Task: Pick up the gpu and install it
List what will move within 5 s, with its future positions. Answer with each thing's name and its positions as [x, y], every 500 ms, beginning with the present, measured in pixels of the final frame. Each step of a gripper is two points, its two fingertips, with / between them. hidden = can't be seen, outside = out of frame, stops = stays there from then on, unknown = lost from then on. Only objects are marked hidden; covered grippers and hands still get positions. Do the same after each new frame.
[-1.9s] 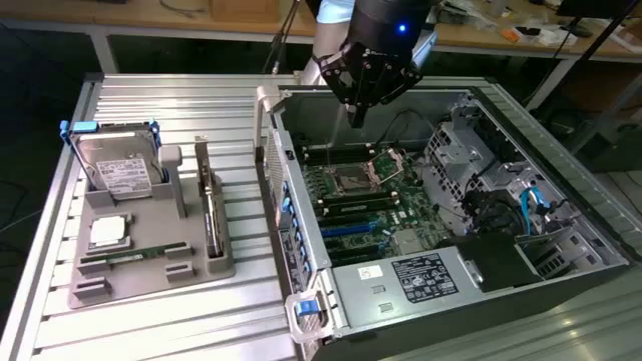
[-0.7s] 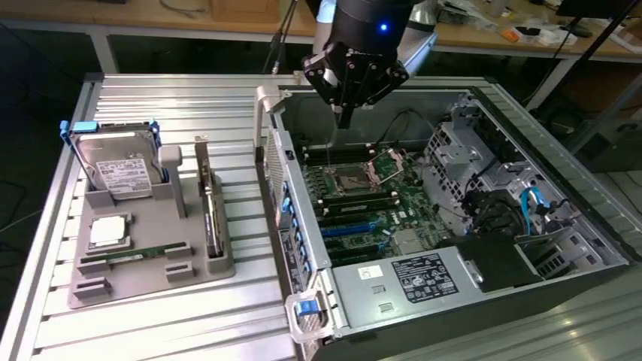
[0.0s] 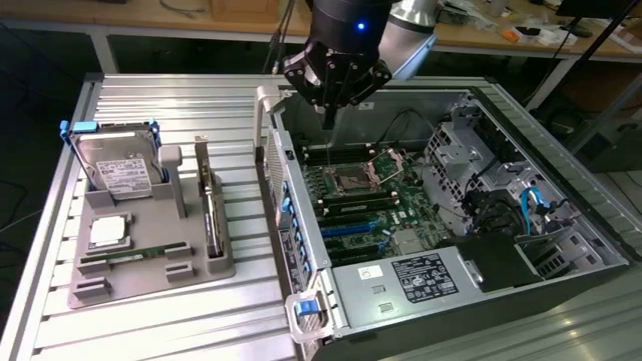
gripper: [328, 123]/[327, 123] [316, 124]/[316, 124] [305, 125]/[305, 125] [293, 126]/[292, 126] [282, 127]/[281, 127] [271, 128]/[270, 128] [260, 128]/[260, 128] [249, 129]/[249, 129] [238, 130]/[238, 130] [227, 131]/[226, 131] [216, 132]/[215, 132]

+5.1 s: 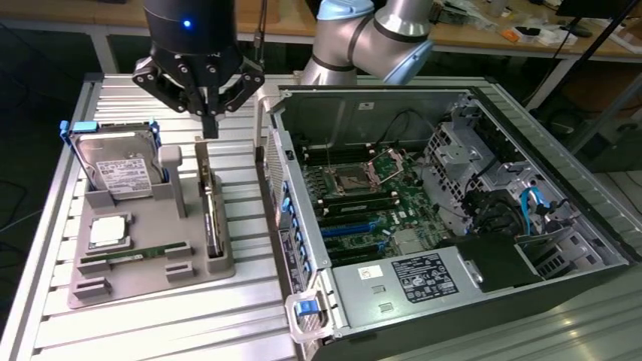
gripper: [214, 132]/[213, 132] [203, 132]/[203, 132] [201, 132]/[200, 132] [197, 133]/[196, 133] [196, 134]/[195, 134] stops

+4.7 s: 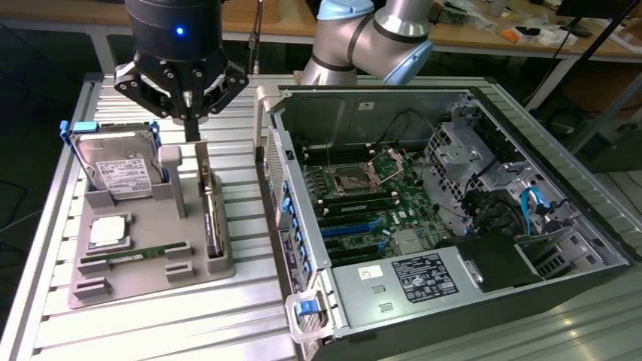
gripper: [194, 135]/[193, 135] [199, 135]/[189, 136] [208, 140]/[180, 143] [218, 149]/[171, 154] [224, 157]/[166, 164] [226, 164]/[169, 172] [227, 171]/[171, 179] [229, 176]/[173, 184] [232, 180]/[178, 189] [244, 182]/[192, 190] [245, 186]/[194, 194]

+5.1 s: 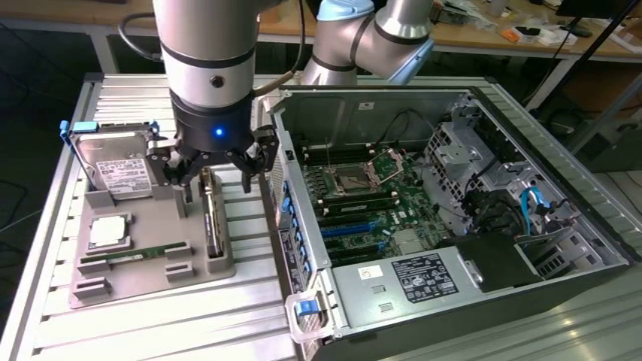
gripper: [245, 187]/[194, 195] [245, 191]/[194, 199] [245, 195]/[195, 203] [244, 199]/[195, 207] [242, 201]/[193, 210] stops

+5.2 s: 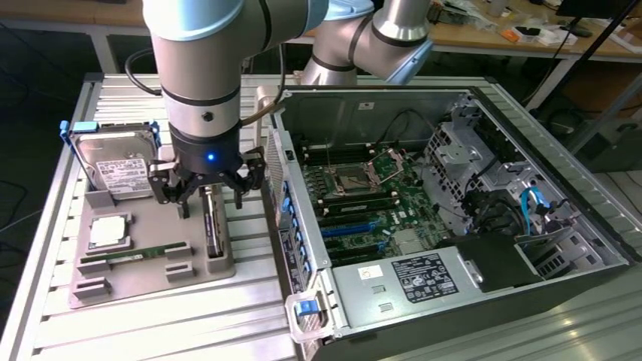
gripper: [237, 202]/[191, 210] [237, 202]/[191, 210] [235, 202]/[189, 211] [235, 202]/[189, 211] [235, 202]/[189, 211] [233, 203]/[191, 211] [228, 206]/[197, 211] [219, 208]/[206, 210] stops

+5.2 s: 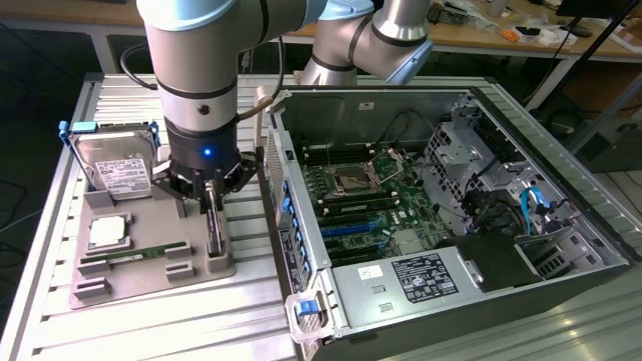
graphics card with metal bracket: [211, 203] [210, 198] [210, 193] [209, 186] [208, 181] [208, 178] [206, 168] [205, 155] [204, 140] [202, 126] [202, 117]
gripper: [218, 205]/[206, 207] [218, 200]/[205, 203] [217, 194]/[204, 196] [217, 187]/[203, 190] [216, 181]/[202, 183] [216, 179]/[202, 181] [215, 169]/[200, 171] [213, 157]/[198, 158] [212, 142]/[196, 143] [210, 126]/[194, 127] [208, 109]/[191, 110]

